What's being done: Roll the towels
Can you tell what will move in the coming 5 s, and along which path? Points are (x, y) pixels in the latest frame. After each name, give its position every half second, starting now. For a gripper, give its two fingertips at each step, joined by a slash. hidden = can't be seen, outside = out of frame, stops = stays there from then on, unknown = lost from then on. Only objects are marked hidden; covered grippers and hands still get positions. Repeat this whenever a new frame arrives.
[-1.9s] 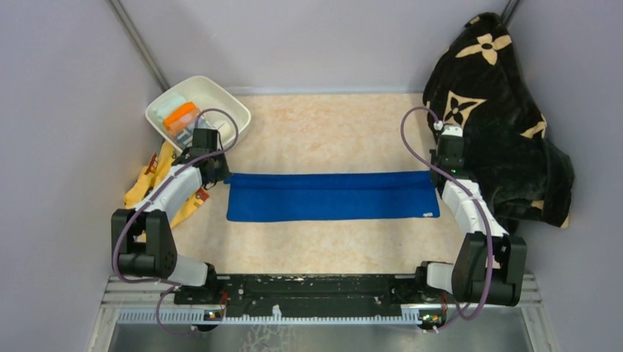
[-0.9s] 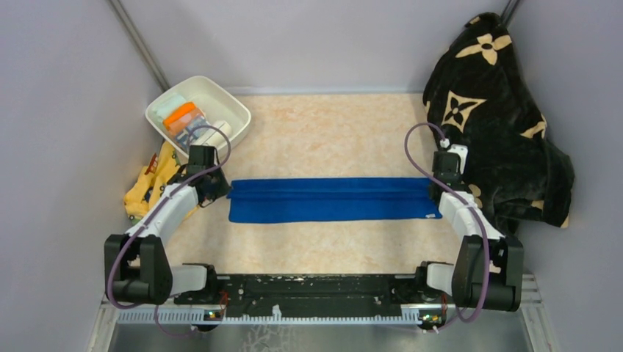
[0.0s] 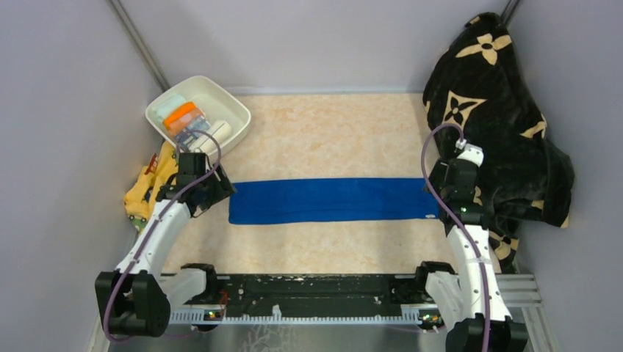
blue towel: (334, 200) (334, 197) (332, 184) (332, 179) (332, 179) (332, 179) (332, 179) (332, 179) (330, 179) (318, 182) (318, 182)
robot's left gripper: (217, 199)/(235, 190) (246, 193)/(263, 187) (244, 171)/(260, 163) (226, 184)/(239, 175) (230, 194)/(234, 191) (231, 192)/(232, 191) (230, 183)/(230, 183) (231, 182)/(231, 182) (225, 186)/(225, 186) (214, 188)/(214, 188) (216, 189)/(216, 189)
robot's right gripper: (433, 180)/(451, 187) (397, 184)/(412, 190) (391, 166)/(406, 171) (398, 156)/(415, 161) (399, 173)/(416, 178) (400, 177)/(417, 183) (414, 184)/(429, 191) (421, 183)/(432, 190) (422, 182)/(432, 191) (417, 187)/(427, 197) (413, 186)/(422, 195)

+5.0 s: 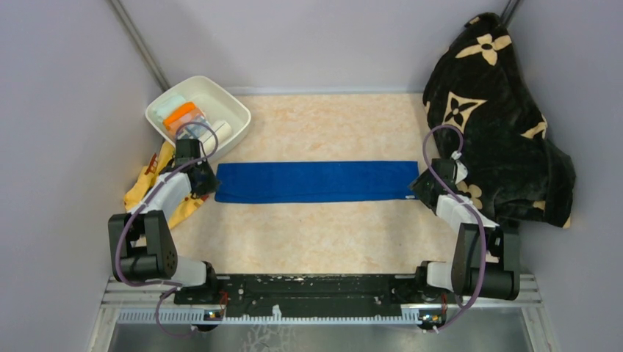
robot's left gripper: (216, 189)/(216, 189) (217, 189)/(217, 189) (217, 189)/(217, 189) (218, 189)/(218, 189) (217, 189)/(217, 189) (213, 177)/(213, 177) (209, 173)/(209, 173) (214, 190)/(214, 190) (216, 196)/(216, 196) (217, 203)/(217, 203) (215, 203)/(215, 203)
robot's right gripper: (413, 186)/(423, 196) (413, 177)/(422, 186) (408, 170)/(416, 178) (410, 169)/(416, 176) (414, 175)/(416, 177) (424, 155)/(425, 156) (431, 155)/(431, 155) (426, 176)/(427, 176) (426, 179)/(426, 180) (426, 183)/(426, 183) (426, 188)/(427, 188)

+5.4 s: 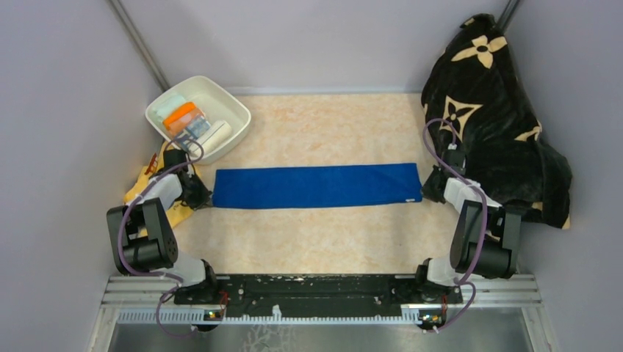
blue towel: (316, 187) (316, 187) (316, 187) (316, 186) (315, 185) (316, 185) (317, 185) (321, 184) (330, 183) (324, 184) (317, 186)
robot's left gripper: (210, 204)/(210, 204) (208, 205)/(209, 204) (209, 186)/(216, 182) (227, 179)/(228, 178) (221, 177)/(229, 173) (216, 180)/(231, 174) (216, 185)/(231, 179) (220, 187)/(236, 181) (239, 195)/(253, 189) (247, 199)/(258, 194) (256, 198)/(260, 196)
robot's right gripper: (426, 196)/(427, 196) (421, 196)/(428, 200) (410, 166)/(418, 169) (404, 165)/(410, 168) (406, 163)/(415, 166) (409, 176)/(421, 178) (410, 181)/(415, 182) (433, 173)/(434, 173) (426, 150)/(427, 149) (334, 163)/(334, 163) (296, 173)/(296, 173)

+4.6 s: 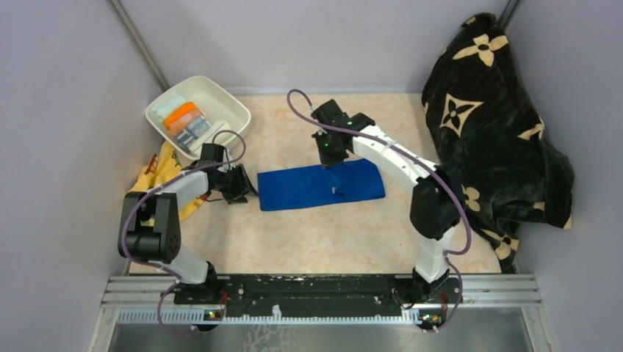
blue towel: (321, 185) (315, 186) (313, 186) (311, 186) stops
robot's left gripper: (248, 200)/(258, 195) (257, 198)/(260, 196) (260, 198)/(262, 197) (261, 198)/(262, 198) (261, 198)/(262, 197) (246, 196)/(256, 191) (260, 172)/(273, 168) (264, 171)/(268, 170) (261, 176)/(261, 176) (251, 175)/(259, 173) (265, 191)/(268, 190)
robot's right gripper: (325, 166)/(325, 166) (292, 174)/(293, 173) (279, 175)/(280, 175) (272, 180)/(273, 180) (266, 188)/(272, 188) (297, 174)/(312, 174) (339, 156)/(352, 161) (339, 159)/(351, 163) (344, 158)/(356, 162) (346, 157)/(357, 162) (336, 181)/(346, 186)

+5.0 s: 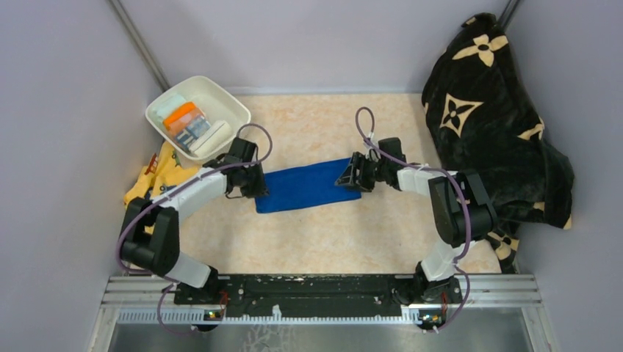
robot's left gripper: (265, 194)/(268, 193) (251, 207)/(255, 205) (258, 175)/(263, 173) (253, 187)/(257, 185) (298, 149)/(308, 148) (291, 141)/(311, 143) (282, 186)/(301, 184) (297, 165)/(315, 162) (253, 183)/(272, 172) (250, 214)/(267, 200) (255, 221)/(271, 206)
robot's right gripper: (336, 183)/(346, 187) (346, 188)/(356, 192) (331, 156)/(340, 159) (338, 169)/(345, 173) (332, 221)/(342, 223) (342, 210)/(355, 209) (335, 217)/(348, 216) (315, 219)/(328, 217) (315, 223)/(325, 211) (321, 231)/(327, 218) (314, 228)/(315, 227)

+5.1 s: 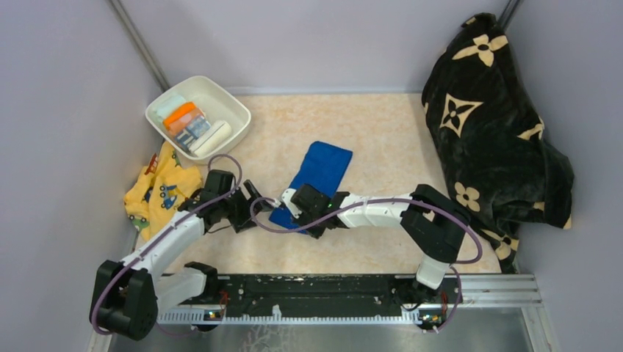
robot's left gripper: (258, 223)/(274, 208) (266, 226)/(280, 212) (273, 220)/(277, 216) (271, 213)/(273, 211) (254, 214)/(270, 204) (263, 230)/(277, 221) (274, 222)/(282, 216) (278, 216)/(286, 209) stops
robot's right gripper: (310, 231)/(310, 230) (304, 229)/(305, 229) (305, 234)/(306, 234) (306, 236)/(307, 236) (310, 230)/(311, 230) (311, 230)/(312, 230) (311, 228)/(312, 228) (312, 215)/(317, 214) (293, 226)/(297, 219) (299, 227)/(303, 219) (304, 227)/(309, 218)

